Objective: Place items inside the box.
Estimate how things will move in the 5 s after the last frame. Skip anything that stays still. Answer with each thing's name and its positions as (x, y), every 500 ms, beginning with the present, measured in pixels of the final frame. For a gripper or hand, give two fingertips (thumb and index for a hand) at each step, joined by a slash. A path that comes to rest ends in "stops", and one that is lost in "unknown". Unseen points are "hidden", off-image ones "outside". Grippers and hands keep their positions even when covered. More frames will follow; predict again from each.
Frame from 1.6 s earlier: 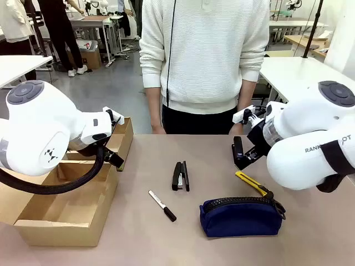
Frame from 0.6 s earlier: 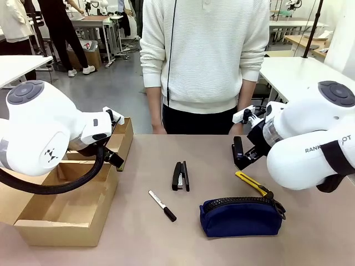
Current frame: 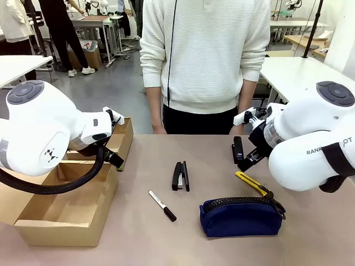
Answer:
grey CAMPUS pencil case: hidden hidden hidden (287, 160) (287, 160) (287, 160) (287, 160) (286, 157) (270, 147) (207, 142) (144, 138)
hand on the left: (165, 140)/(160, 149) (165, 140)/(161, 149) (165, 140)/(161, 149) (165, 140)/(161, 149) (165, 140)/(160, 149) (164, 140)/(160, 149) (163, 140)/(159, 149) (164, 140)/(160, 148) (161, 137)/(156, 145) (138, 131)/(130, 137) (114, 125)/(104, 128)
hand on the right: (230, 140)/(234, 148) (230, 140)/(234, 148) (230, 140)/(234, 148) (230, 140)/(234, 148) (230, 140)/(234, 148) (227, 133)/(229, 140) (233, 129)/(236, 134) (283, 158)/(303, 166) (278, 142)/(289, 152) (262, 140)/(270, 150) (246, 139)/(251, 148)
robot's left gripper: (121, 166)/(103, 154) (121, 166)/(103, 154) (118, 156)/(99, 147) (16, 132)/(5, 134) outside outside outside stops
robot's right gripper: (257, 156)/(239, 169) (256, 156)/(238, 169) (269, 148)/(248, 157) outside outside outside outside outside/(351, 162) outside outside outside

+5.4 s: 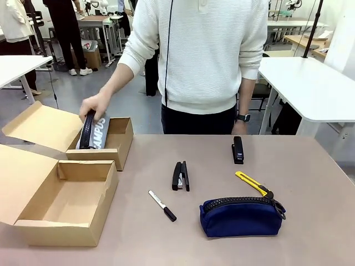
grey CAMPUS pencil case: (93, 134) (94, 142) stops
navy blue pencil case: (242, 217) (242, 217) (242, 217) (242, 217) (242, 217) (242, 217) (242, 217) (242, 218) (242, 217) (242, 216) (232, 181)
yellow utility knife: (255, 185) (255, 185) (255, 185) (255, 185) (255, 185) (255, 185) hidden hidden hidden hidden (204, 117)
hand on the left: (95, 120)/(83, 122) (98, 138)/(85, 135) (164, 106)/(163, 112) (155, 138)/(151, 146) (148, 141)/(144, 150) (157, 137)/(153, 146) (163, 137)/(159, 145) (168, 137)/(163, 145) (167, 136)/(162, 144) (167, 134)/(162, 142) (195, 108)/(197, 124)
hand on the right: (232, 137)/(236, 146) (227, 137)/(231, 146) (230, 139)/(234, 147) (225, 139)/(229, 147) (224, 139)/(227, 147) (223, 137)/(227, 146) (228, 132)/(231, 139) (243, 139)/(245, 148) outside outside (209, 105)/(207, 117)
robot's right gripper: outside (278, 176)/(283, 210) (244, 174)/(245, 201) (239, 172)/(238, 197) (239, 190)/(244, 216) (238, 189)/(242, 214) (239, 193)/(244, 219) (238, 213)/(240, 226) (239, 218)/(240, 221) (240, 219)/(240, 221) (230, 192)/(229, 194)

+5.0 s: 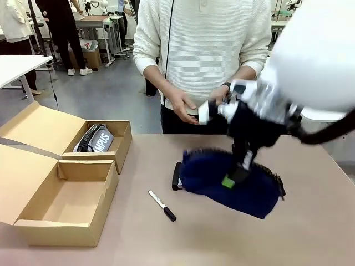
navy blue pencil case: (232, 181) (208, 179) (184, 178) (160, 177) (109, 175) (72, 177) (66, 179) (52, 187) (55, 199) (57, 202) (60, 200)
yellow utility knife: (204, 117) hidden hidden hidden hidden (113, 150) (113, 150) hidden hidden hidden hidden
hand on the left: (195, 108)/(197, 124) (182, 112)/(182, 125) (169, 116)/(167, 126) (156, 120)/(152, 127) (143, 122)/(138, 129) outside outside outside outside (169, 154)/(161, 161) (165, 190)/(160, 199)
hand on the right: (209, 105)/(207, 117) outside outside outside outside (221, 138)/(225, 146) (223, 138)/(227, 146) outside outside outside outside
robot's right gripper: (230, 192)/(229, 194) (228, 189)/(228, 191) (226, 185)/(226, 188) (199, 186)/(197, 188) (95, 174)/(91, 175) (75, 177)/(71, 176) (71, 172)/(67, 171) (62, 181)/(58, 179) (62, 196)/(59, 195) (66, 201)/(60, 199) (72, 195)/(54, 190)

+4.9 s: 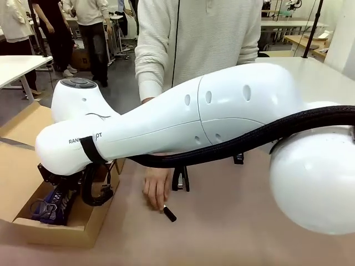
navy blue pencil case: (59, 201) (64, 198) (65, 197) (68, 195) (73, 196) (78, 196) (83, 197) stops
black and silver stapler: (181, 177) (181, 177) (181, 177) (181, 177) (181, 177) (181, 177) (181, 177) (181, 177) (181, 177) (181, 177) (180, 167)
hand on the left: (166, 199)/(161, 209) (161, 151)/(155, 155) (114, 140)/(104, 144) outside outside outside outside (148, 139)/(144, 147) (159, 138)/(154, 146) (175, 131)/(170, 139) (182, 128)/(176, 140)
robot's right gripper: (69, 196)/(57, 193) (77, 194)/(50, 186) (78, 193)/(47, 183) (94, 174)/(53, 166) (124, 178)/(76, 176) (124, 178)/(76, 176) (136, 184)/(87, 186) (169, 160)/(132, 159) (172, 159)/(136, 157) (176, 156)/(143, 155) (180, 157)/(149, 156)

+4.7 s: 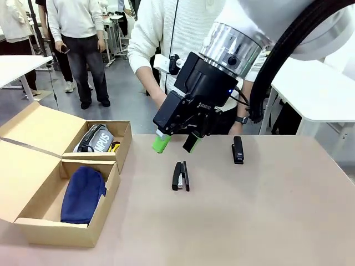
black and silver stapler: (181, 177) (179, 160) (178, 143) (125, 131) (112, 140) (113, 145) stops
hand on the left: (183, 126)/(177, 135) (181, 130)/(176, 143) (180, 133)/(174, 152) (123, 131)/(112, 134) (115, 141)/(102, 144) (152, 118)/(147, 122) (156, 133)/(152, 141) (152, 139)/(147, 147) (151, 138)/(146, 146) (125, 125)/(122, 134) (63, 94)/(63, 107)
hand on the right: (229, 139)/(233, 147) (228, 139)/(232, 147) (228, 139)/(231, 147) (226, 139)/(230, 147) (225, 139)/(229, 147) (223, 138)/(227, 146) (220, 137)/(224, 145) (221, 137)/(225, 145) (220, 138)/(224, 146) (205, 131)/(206, 139) (169, 113)/(165, 120)
robot's right gripper: (186, 152)/(158, 150) (183, 156)/(154, 156) (301, 205)/(292, 216) outside/(350, 187) outside outside outside (346, 156)/(319, 138) (273, 150)/(242, 143) (273, 147)/(242, 141) (263, 143)/(237, 140)

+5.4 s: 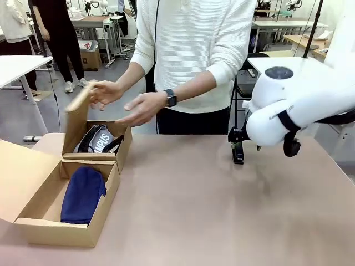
black stapler: (238, 150) (238, 150) (238, 150) (238, 150) (240, 149) (246, 144) (244, 155) (188, 165) (99, 173) (78, 177) (73, 201)
cardboard box with hinged lid: (95, 135) (98, 143) (98, 145) (98, 145) (98, 145) (98, 145) (98, 145) (98, 145) (98, 145) (98, 145) hidden
hand on the left: (92, 84)/(89, 99) (121, 111)/(113, 116) (125, 117)/(116, 121) (127, 119)/(118, 123) (128, 121)/(119, 125) (129, 122)/(119, 125) (139, 124)/(132, 128) outside outside outside outside
hand on the right: (125, 108)/(115, 122) (111, 135)/(113, 151) (113, 141)/(113, 154) (114, 143)/(114, 155) (114, 146)/(115, 156) (115, 149)/(116, 157) (149, 130)/(151, 136) outside outside outside outside
robot's right gripper: (257, 150)/(234, 147) (246, 152)/(225, 148) (242, 153)/(228, 151) (240, 153)/(231, 152) (241, 153)/(233, 152) (247, 149)/(238, 146) (244, 160)/(232, 157) (234, 162)/(221, 159) (114, 164)/(99, 160) (87, 175)/(71, 172) (81, 196)/(67, 194)

